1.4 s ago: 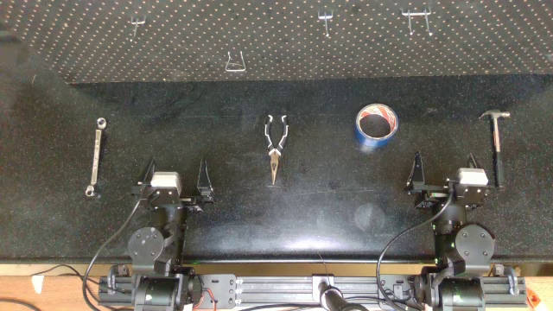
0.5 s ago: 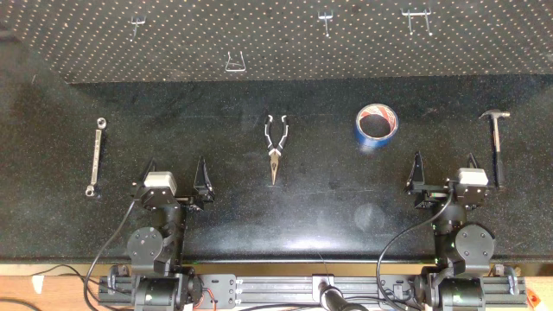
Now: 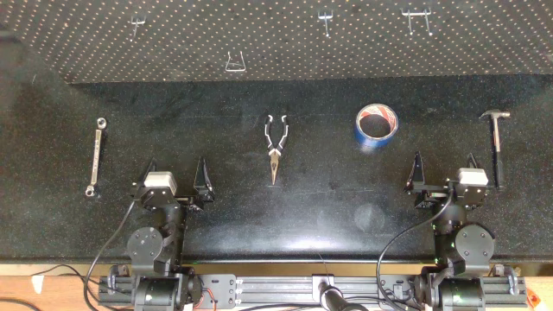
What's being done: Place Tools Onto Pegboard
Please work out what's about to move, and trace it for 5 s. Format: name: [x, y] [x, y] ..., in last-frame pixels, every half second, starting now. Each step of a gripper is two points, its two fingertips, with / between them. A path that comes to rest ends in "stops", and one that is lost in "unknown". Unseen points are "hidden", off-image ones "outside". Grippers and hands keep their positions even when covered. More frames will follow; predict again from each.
silver ring wrench: [96, 157] [96, 157] [96, 157] [96, 157] [96, 157] [96, 157] [96, 157] [96, 157] [96, 157] [89, 163] [73, 145]
robot's left gripper: [157, 159]/[201, 158] [157, 159]/[201, 158] [157, 159]/[201, 158] [156, 158]/[202, 158] [101, 199]/[159, 195] [61, 223]/[111, 214] [62, 180]/[102, 178] [82, 163]/[121, 158] [94, 161]/[113, 160] [93, 168]/[95, 168] [72, 178]/[74, 178]

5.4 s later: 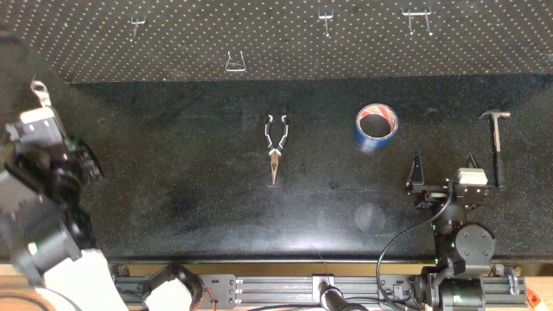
silver ring wrench: [60, 130] [98, 111] [137, 92] [138, 90] [140, 87] [140, 80] [143, 68] [151, 51] stops
robot's left gripper: [67, 135]/[69, 135] [112, 96]/[114, 96] [141, 100]/[143, 100] [146, 99]/[148, 99] [142, 97]/[144, 96] [143, 90]/[144, 90] [145, 80]/[147, 79] [113, 99]/[161, 92] [92, 150]/[149, 141] [101, 147]/[158, 142] [130, 156]/[178, 150]

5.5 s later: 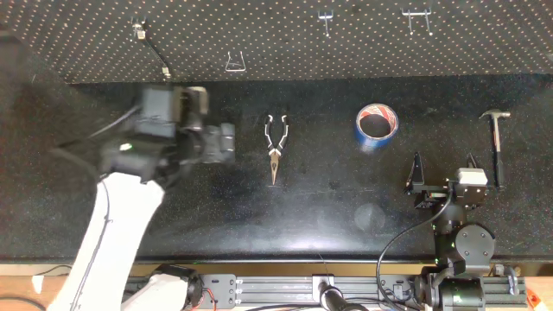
robot's left gripper: [192, 143]/[236, 141] [223, 162]/[267, 163] [244, 152]/[284, 149] [251, 132]/[291, 131] [252, 123]/[291, 123] [254, 128]/[293, 128] [256, 135]/[295, 132] [258, 131]/[297, 128] [257, 137]/[295, 134] [267, 136]/[285, 135] [265, 139]/[283, 138]

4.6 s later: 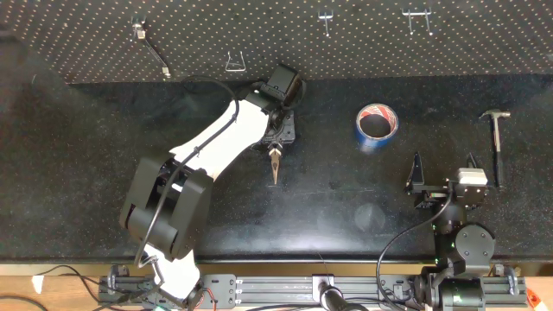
black and white needle-nose pliers: [276, 147] [273, 149] [245, 127] [181, 162] [211, 67] [228, 59] [230, 54] [228, 51] [227, 47] [227, 44] [227, 41]
robot's left gripper: [267, 136]/[285, 135] [265, 138]/[283, 137] [231, 111]/[254, 113] [171, 148]/[196, 143] [196, 49]/[221, 47] [218, 39]/[243, 40] [218, 37]/[241, 37] [218, 33]/[241, 34] [210, 34]/[232, 34] [208, 26]/[230, 26] [219, 20]/[242, 21]

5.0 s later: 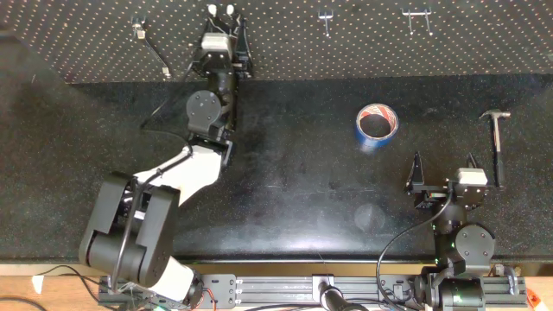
black and white needle-nose pliers: [227, 41] [233, 47] [229, 41] [227, 44] [229, 52] [233, 59] stops
robot's left gripper: [219, 20]/[242, 21] [226, 29]/[248, 30] [220, 21]/[243, 21] [218, 28]/[240, 27] [203, 35]/[248, 31] [183, 51]/[237, 56] [178, 127]/[229, 137] [161, 171]/[206, 170] [171, 158]/[214, 160] stops

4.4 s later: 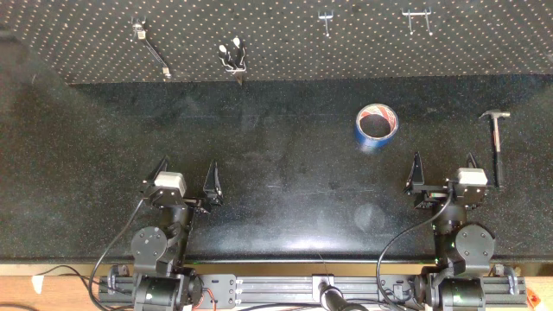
blue tape roll: [376, 126] [376, 126] [376, 126] [376, 126] [367, 104] [357, 82] [348, 60] [336, 35] [326, 33] stops
robot's right gripper: [418, 149]/[466, 152] [418, 149]/[466, 152] [411, 153]/[458, 152] [354, 106]/[393, 105] [341, 118]/[380, 113] [358, 119]/[359, 119] [328, 60]/[330, 60] [313, 37]/[315, 36] [302, 36]/[304, 35] [303, 61]/[311, 57] [397, 129]/[446, 123]

